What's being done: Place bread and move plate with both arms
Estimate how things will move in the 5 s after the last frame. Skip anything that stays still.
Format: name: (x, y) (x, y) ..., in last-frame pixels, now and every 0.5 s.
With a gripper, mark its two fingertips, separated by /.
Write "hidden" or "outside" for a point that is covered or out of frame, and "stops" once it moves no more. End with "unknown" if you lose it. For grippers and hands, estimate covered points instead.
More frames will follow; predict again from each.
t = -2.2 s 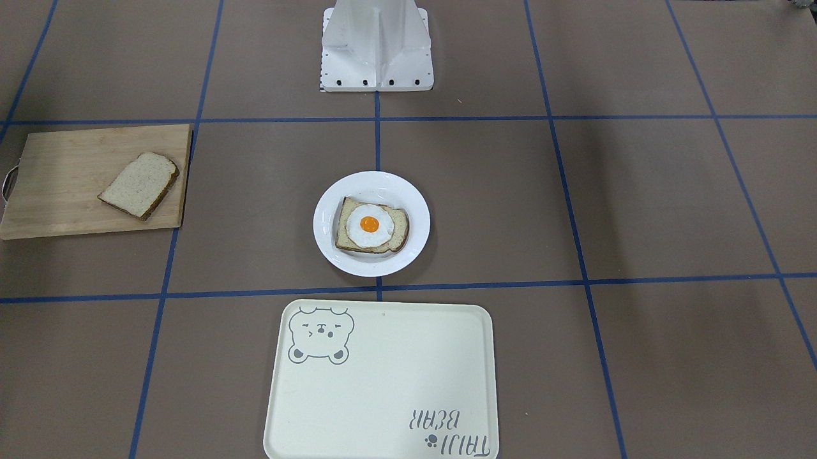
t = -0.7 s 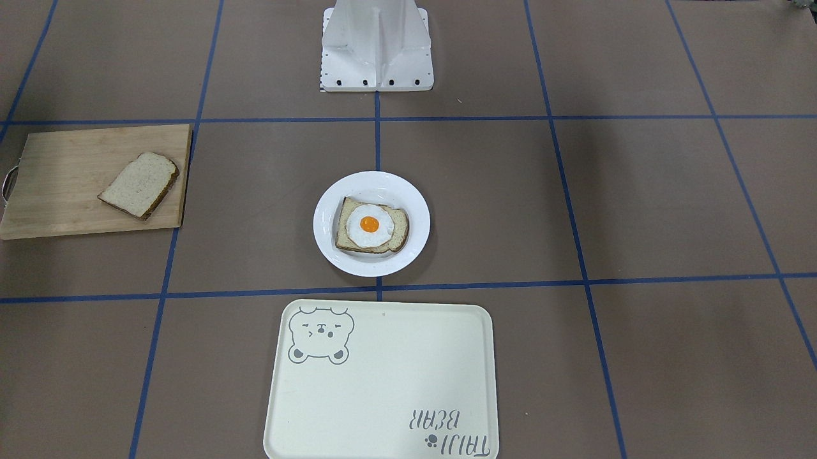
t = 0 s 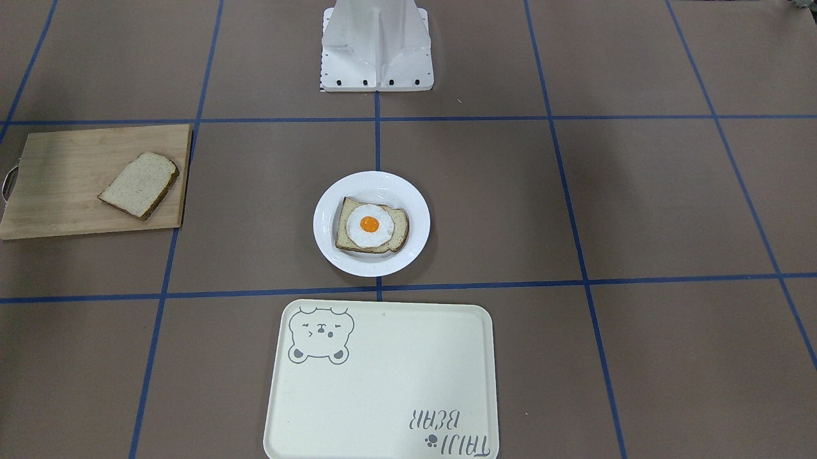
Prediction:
robot's right gripper: outside outside (6, 220)/outside (89, 203)/(54, 205) (116, 202)/(89, 202) (115, 198)/(88, 198) (115, 198)/(94, 198) (118, 198)/(102, 198) (117, 196)/(113, 196) (107, 185)/(105, 186) (91, 176)/(91, 176)

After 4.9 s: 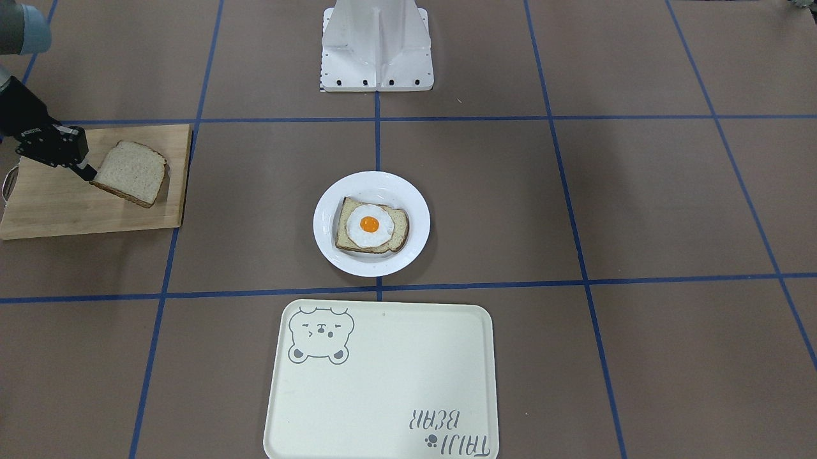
plain bread slice: (130, 172) (162, 181) (194, 190) (249, 202) (347, 221) (364, 233) (381, 244) (383, 249) (373, 243) (373, 231) (374, 220)
robot's right gripper: (93, 178)/(92, 178) (85, 165)/(84, 166) (113, 171)/(112, 171) (217, 194)/(217, 194) (328, 200)/(327, 200) (348, 205)/(347, 205) (368, 221)/(368, 221) (352, 223)/(352, 223) (345, 210)/(344, 210) (349, 191)/(349, 191) (341, 199)/(330, 197)

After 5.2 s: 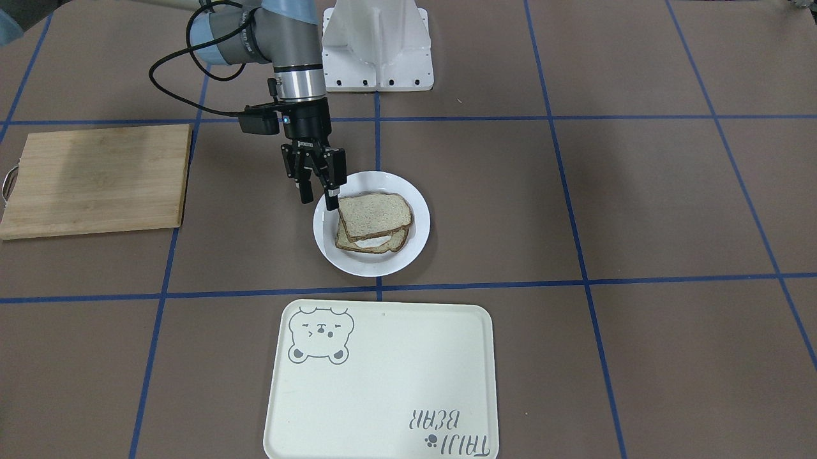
robot's left gripper: outside outside outside/(798, 217) (673, 224)/(640, 214) (534, 203)/(507, 194) (460, 195)/(436, 188) (426, 202)/(404, 198) (419, 205)/(403, 202) (416, 208)/(404, 206) (412, 208)/(406, 206) (407, 203)/(405, 202)
robot's right gripper: (332, 210)/(311, 204) (254, 259)/(208, 246) (62, 300)/outside outside outside outside stops

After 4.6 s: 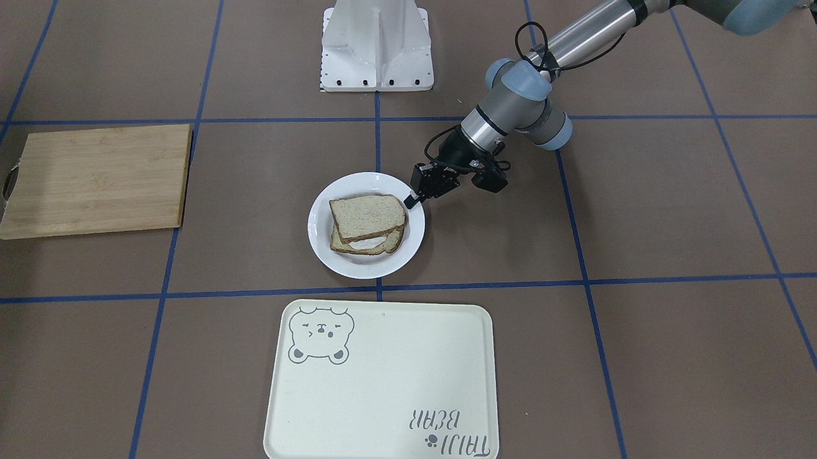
plain bread slice: (368, 217) (362, 214) (371, 267) (382, 326) (390, 374) (383, 379) (377, 383) stops
white plate with egg toast: (366, 226) (363, 222) (375, 275) (388, 333) (398, 381) (392, 385) (386, 389) stops
robot's left gripper: (410, 207)/(407, 206) (405, 200)/(403, 199) (401, 197)/(400, 197) (424, 256)/(424, 256) (430, 334)/(429, 335) (415, 344)/(414, 345) (424, 314)/(404, 321) (479, 273)/(443, 273) (649, 270)/(596, 264) outside/(784, 221) outside

